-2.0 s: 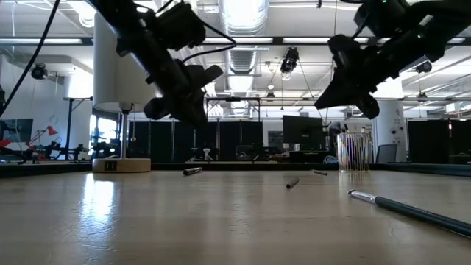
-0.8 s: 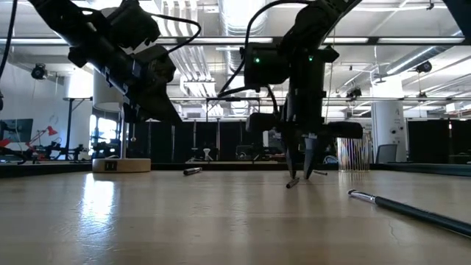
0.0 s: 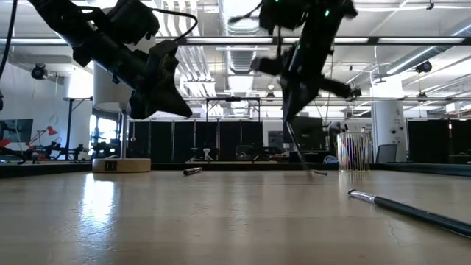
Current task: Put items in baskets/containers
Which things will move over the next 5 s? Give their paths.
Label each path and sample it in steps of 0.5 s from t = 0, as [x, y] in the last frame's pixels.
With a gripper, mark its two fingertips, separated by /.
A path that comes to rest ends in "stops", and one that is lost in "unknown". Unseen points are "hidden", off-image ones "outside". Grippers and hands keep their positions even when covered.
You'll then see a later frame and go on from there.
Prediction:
slim black makeup brush: [297, 147] [274, 170] [246, 170] [241, 170] stops
thin dark makeup brush: [319, 172] [319, 172] [319, 172] [319, 172] [319, 172] [319, 172] [319, 173] [316, 168] [294, 134] [291, 72] [339, 84]
robot's left gripper: [190, 112]/[190, 112] [197, 103]/[197, 103] [192, 105]/[192, 105] [185, 108]/[185, 108] [185, 109]/[185, 109] [185, 108]/[185, 108] [185, 109]/[185, 109] [185, 108]/[185, 108] [201, 56]/[201, 56] [203, 36]/[203, 34] [203, 35]/[203, 32]
robot's right gripper: [287, 122]/[287, 122] [304, 70]/[304, 70] [280, 120]/[282, 121] [279, 144]/[290, 146] [307, 156]/[315, 156] [305, 160]/[312, 160] [308, 170]/[314, 170] [307, 175]/[308, 175] [274, 131]/[274, 131] [280, 50]/[280, 50] [335, 67]/[335, 67]

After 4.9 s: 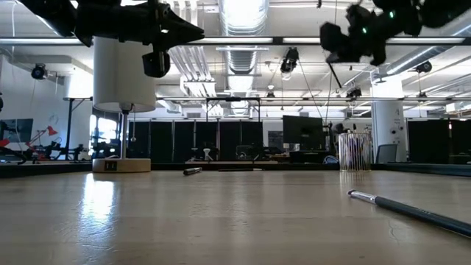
thin dark makeup brush: [335, 76] [356, 118] [350, 132] [353, 148] stops
robot's left gripper: [203, 35]/[203, 32] [203, 36]/[203, 34] [204, 52]/[204, 50] [236, 46]/[237, 44] [252, 93]/[252, 93] [246, 137]/[246, 137] [237, 146]/[241, 145] [236, 158]/[241, 158] [230, 159]/[234, 159] [227, 167]/[231, 167] [219, 172]/[221, 171]
robot's right gripper: [326, 61]/[326, 61] [349, 101]/[349, 101] [341, 116]/[344, 117] [341, 104]/[347, 105] [338, 67]/[338, 67] [334, 67]/[334, 67] [333, 68]/[333, 68] [333, 67]/[333, 68] [330, 63]/[330, 63] stops

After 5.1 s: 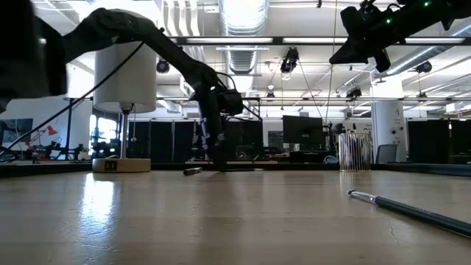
slim black makeup brush: [242, 170] [245, 169] [247, 172] [276, 173] [300, 174] [318, 174] [323, 174] [315, 157] [303, 136] [330, 102] [354, 116]
robot's left gripper: [216, 172]/[218, 172] [215, 173]/[215, 173] [218, 152]/[218, 152] [239, 142]/[242, 141] [239, 128]/[240, 127] [184, 105]/[184, 105] [164, 95]/[164, 95] [169, 95]/[169, 95] [179, 90]/[179, 90] [186, 78]/[186, 78] [186, 80]/[186, 80]
robot's right gripper: [330, 62]/[330, 62] [330, 62]/[330, 62] [329, 62]/[329, 62] [328, 68]/[329, 68] [329, 106]/[329, 106] [325, 157]/[335, 159] [325, 174]/[332, 173] [308, 176]/[309, 176] [290, 134]/[291, 134] [327, 77]/[328, 77] [344, 97]/[345, 97]

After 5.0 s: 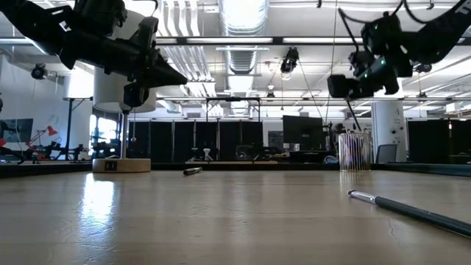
slim black makeup brush: [354, 116] [351, 134] [352, 142] [352, 150] stops
thick makeup brush: [193, 171] [193, 171] [193, 171] [193, 171] [193, 171] [191, 171] [202, 153] [236, 88] [270, 18] [269, 11] [269, 10]
robot's left gripper: [186, 80]/[186, 80] [185, 81]/[185, 81] [178, 107]/[178, 107] [181, 144]/[187, 142] [177, 168]/[190, 166] [175, 179]/[181, 178] [184, 156]/[186, 155] [239, 85]/[240, 83] [261, 29]/[262, 27] [265, 16]/[266, 13] [265, 16]/[266, 14]
robot's right gripper: [344, 97]/[345, 97] [341, 117]/[343, 117] [339, 102]/[343, 102] [335, 92]/[335, 92] [330, 91]/[330, 91] [329, 91]/[329, 91] [329, 92]/[329, 92] [306, 68]/[306, 69] [296, 4]/[294, 18] outside/[288, 9] outside/[271, 5]

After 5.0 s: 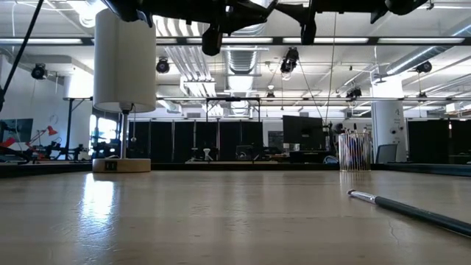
thick makeup brush: [269, 10] [287, 28] [305, 46] [327, 69] [354, 115] [355, 136] [355, 149] stops
robot's left gripper: [265, 16]/[266, 14] [264, 21]/[266, 13] [262, 31]/[267, 18] [262, 32]/[266, 18] [261, 37]/[265, 24] [260, 40]/[265, 27] [258, 43]/[263, 31] [248, 60]/[248, 60] [211, 60]/[211, 60] [187, 70]/[187, 70] [182, 76]/[182, 76]
robot's right gripper: outside/[271, 5] outside [282, 1]/[283, 6] [323, 49]/[324, 51] [341, 98]/[343, 98] [344, 116]/[353, 117] [348, 94]/[353, 95] [333, 80]/[333, 80] [335, 95]/[336, 95] [338, 101]/[342, 102] [340, 162]/[364, 166]

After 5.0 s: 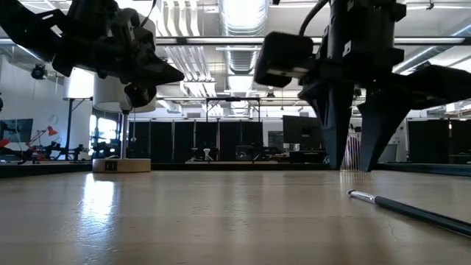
long black brush with silver ferrule: [412, 212] [412, 212] [410, 209] [401, 209] [392, 197] [400, 198] [411, 208] [410, 208] [408, 208] [389, 184] [346, 122]
robot's left gripper: [182, 76]/[182, 76] [181, 76]/[181, 76] [181, 75]/[181, 75] [180, 75]/[180, 75] [180, 73]/[180, 73] [180, 73]/[180, 73] [179, 76]/[179, 76] [179, 77]/[179, 77] [178, 77]/[178, 77] [178, 77]/[178, 77] [185, 65]/[185, 65]
robot's right gripper: [340, 162]/[364, 166] [349, 193]/[362, 194] [344, 192]/[347, 192] [327, 182]/[328, 182] [312, 155]/[312, 155] [315, 149]/[318, 150] [328, 165]/[349, 168] [339, 183]/[355, 184] [333, 191]/[336, 192] [307, 157]/[307, 157] [286, 75]/[286, 75]

